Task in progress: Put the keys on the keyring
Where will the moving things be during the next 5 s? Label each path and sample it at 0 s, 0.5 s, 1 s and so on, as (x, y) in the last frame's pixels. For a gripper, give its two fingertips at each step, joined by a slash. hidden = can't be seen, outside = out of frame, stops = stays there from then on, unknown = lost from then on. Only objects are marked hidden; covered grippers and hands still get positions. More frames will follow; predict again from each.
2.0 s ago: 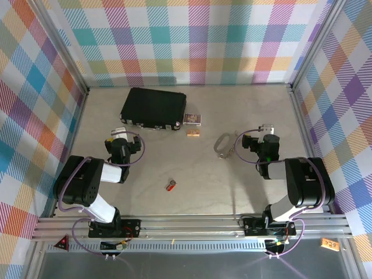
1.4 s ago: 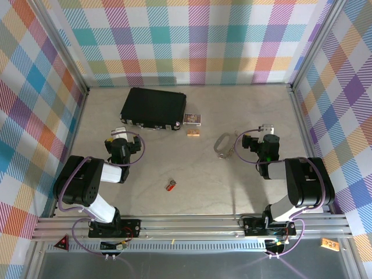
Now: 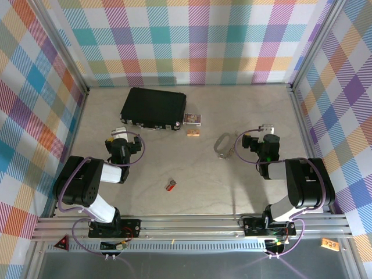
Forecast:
robot's left gripper: (114, 138)/(134, 135) (112, 133)/(132, 130) (116, 136)/(135, 130) (153, 146)/(171, 147) (190, 156)/(203, 160) (212, 153)/(222, 156) (220, 154)/(226, 156) (220, 154)/(226, 156) (223, 156)/(227, 158) stops
robot's right gripper: (248, 134)/(268, 136) (252, 120)/(273, 123) (239, 139)/(258, 144) (225, 151)/(243, 154) (228, 153)/(245, 158) (238, 150)/(252, 158) (241, 150)/(256, 158) (242, 150)/(256, 159) stops

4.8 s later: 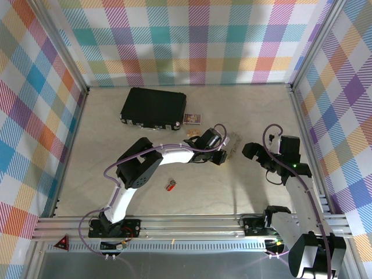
metal key organizer with rings: (229, 146) (218, 153) (206, 160) (198, 165) (197, 167) (198, 170) (195, 174) (193, 176) (192, 177) (191, 178) (196, 169)
robot's left gripper: (224, 157)/(225, 158) (222, 156)/(223, 156) (214, 151)/(214, 151) (204, 148)/(204, 148) (192, 155)/(193, 155) (193, 163)/(193, 163) (194, 162)/(194, 163) stops
robot's right gripper: (245, 150)/(259, 158) (244, 150)/(259, 158) (242, 146)/(254, 153) (228, 154)/(238, 152) (213, 171)/(215, 161) (205, 175)/(205, 169) (203, 173)/(204, 162) (201, 167)/(202, 157) (198, 165)/(198, 161) stops

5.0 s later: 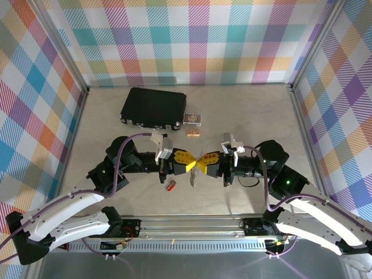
metal key organizer with rings: (196, 169) (202, 167) (199, 167) (198, 171) (200, 178) (198, 173) (200, 171) (194, 171) (192, 170) (193, 169) (194, 168)
robot's left gripper: (195, 160)/(195, 162) (190, 159)/(191, 164) (191, 159)/(192, 166) (193, 161)/(194, 165) (194, 164)/(194, 164) (194, 159)/(194, 160) (195, 155)/(195, 155) stops
robot's right gripper: (198, 164)/(198, 163) (201, 158)/(201, 158) (200, 163)/(200, 163) (197, 164)/(197, 164) (197, 165)/(197, 165) (202, 171)/(204, 160) (203, 160)/(204, 157) (196, 161)/(197, 158) (199, 162)/(201, 155) (199, 161)/(203, 150) (205, 162)/(210, 149)

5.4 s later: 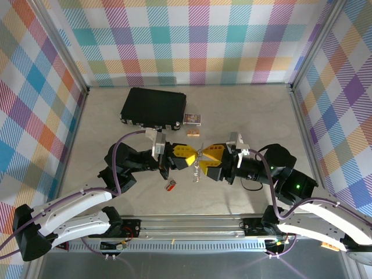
metal key organizer with rings: (198, 163) (203, 166) (196, 171) (197, 175) (198, 178) (198, 176) (198, 173) (201, 177) (200, 175) (200, 175) (202, 165)
robot's left gripper: (197, 154)/(197, 154) (197, 154)/(197, 155) (197, 154)/(197, 155) (194, 157)/(194, 161) (192, 160)/(193, 165) (196, 162)/(196, 164) (197, 162)/(197, 165) (197, 163)/(197, 165) (199, 165)/(199, 165) (198, 160)/(198, 161) (197, 155)/(197, 156)
robot's right gripper: (200, 163)/(203, 153) (197, 159)/(199, 153) (199, 155)/(199, 155) (201, 160)/(201, 159) (196, 165)/(197, 165) (198, 165)/(198, 165) (199, 165)/(199, 165) (200, 165)/(200, 165) (201, 165)/(201, 165) (200, 172)/(203, 157) (210, 170)/(212, 161)

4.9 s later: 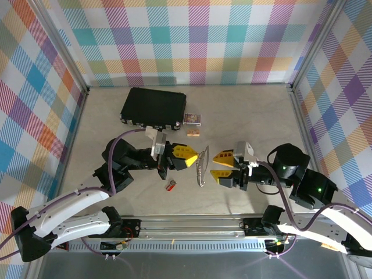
metal key organizer with rings: (202, 166) (202, 163) (202, 166) (202, 167) (198, 173) (195, 175) (194, 172) (193, 176) (192, 175) (184, 174) (173, 174)
robot's left gripper: (197, 155)/(197, 156) (197, 155)/(197, 155) (198, 155)/(198, 156) (198, 155)/(198, 156) (195, 155)/(195, 162) (192, 159)/(193, 166) (194, 161)/(195, 165) (194, 164)/(194, 165) (194, 162)/(194, 163) (185, 162)/(185, 162) (170, 161)/(170, 161)
robot's right gripper: (210, 171)/(212, 160) (208, 166)/(209, 159) (203, 163)/(204, 159) (201, 159)/(201, 159) (203, 159)/(203, 158) (199, 166)/(199, 166) (197, 167)/(197, 167) (196, 167)/(196, 167) (199, 174)/(203, 154) (199, 171)/(210, 149) (192, 166)/(205, 156)

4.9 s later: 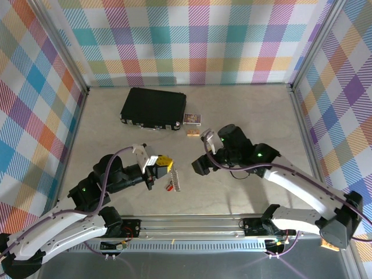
metal key organizer with rings: (174, 174) (164, 172) (154, 170) (154, 170) (153, 172) (154, 172) (153, 170) (163, 174) (176, 178) (184, 182) (185, 184)
key with red tag: (171, 185) (171, 185) (171, 185) (171, 185) (171, 185) (172, 185) (175, 184) (186, 180) (193, 179) stops
robot's left gripper: (172, 161)/(172, 161) (157, 162)/(157, 162) (150, 161)/(150, 162) (149, 161)/(149, 161) (148, 160)/(148, 161) (148, 160)/(148, 161) (148, 161)/(149, 161) (162, 165)/(162, 165) (177, 171)/(177, 171) (183, 171)/(184, 172) (185, 171)/(185, 172)
robot's right gripper: (193, 164)/(207, 153) (181, 174)/(191, 168) (173, 182)/(180, 176) (173, 184)/(179, 179) (174, 182)/(176, 180) (175, 183)/(176, 182) (179, 181)/(179, 181) (184, 172)/(184, 172) (194, 173)/(194, 173) stops

